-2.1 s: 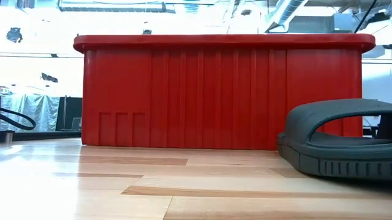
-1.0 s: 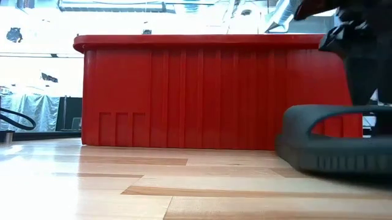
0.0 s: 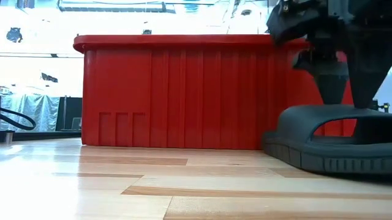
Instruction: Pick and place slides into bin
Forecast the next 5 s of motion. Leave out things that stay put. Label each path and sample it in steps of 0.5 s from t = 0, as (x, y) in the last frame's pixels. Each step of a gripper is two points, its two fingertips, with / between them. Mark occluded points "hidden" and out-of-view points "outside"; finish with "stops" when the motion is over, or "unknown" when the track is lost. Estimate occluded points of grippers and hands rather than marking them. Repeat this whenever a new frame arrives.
dark slide sandal: (338, 141) (350, 142) (349, 130) (329, 68) (311, 4) (300, 1) hidden hidden hidden (216, 3) (206, 6)
right gripper: (333, 110)/(362, 111) (355, 102)/(375, 100) (360, 79)/(373, 74) (348, 51)/(360, 46) outside outside outside outside outside outside outside

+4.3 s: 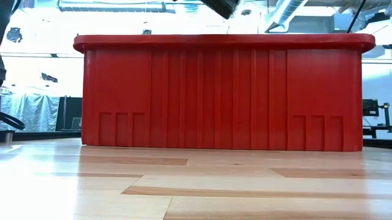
dark slide sandal: (221, 2) (210, 5) (200, 8) (187, 5) (174, 7) (170, 29) hidden hidden hidden hidden hidden
red plastic bin: (223, 92) (223, 92) (223, 92) (223, 92) (223, 92) (223, 92) (223, 92) (221, 92) (217, 91) stops
left gripper: outside outside outside outside (164, 4)/(168, 1) (164, 26)/(168, 23) (155, 54)/(160, 52) (149, 64)/(154, 62) (148, 65)/(153, 63) (147, 64)/(152, 62) (146, 59)/(153, 57)

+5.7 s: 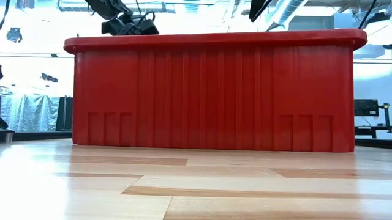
left gripper: (142, 59)/(152, 57) (146, 57)/(156, 56) (146, 72)/(154, 70) (145, 71)/(153, 69) (141, 64)/(149, 62) (140, 60)/(148, 57) (141, 58)/(150, 55) (143, 57)/(151, 54) (141, 58)/(155, 54) (140, 59)/(158, 53) outside

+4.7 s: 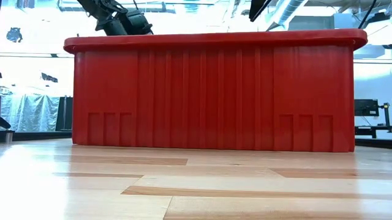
left gripper: (140, 60)/(159, 53) outside outside outside outside outside outside outside (59, 6)/(54, 3) (50, 35)/(40, 29) (39, 38)/(32, 34)

